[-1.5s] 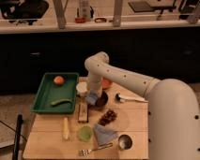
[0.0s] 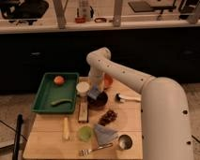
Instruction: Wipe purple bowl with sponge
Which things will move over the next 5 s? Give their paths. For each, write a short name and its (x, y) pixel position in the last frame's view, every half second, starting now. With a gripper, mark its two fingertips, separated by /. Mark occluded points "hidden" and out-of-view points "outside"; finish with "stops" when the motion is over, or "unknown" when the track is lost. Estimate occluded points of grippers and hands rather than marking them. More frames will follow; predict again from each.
blue sponge: (94, 93) (94, 99) (101, 99) (104, 96) (101, 95) stops
robot's right gripper: (94, 91)/(93, 90) (90, 97)/(89, 97) (103, 97)/(102, 97) (105, 93)/(104, 92) (102, 92)/(101, 91) stops

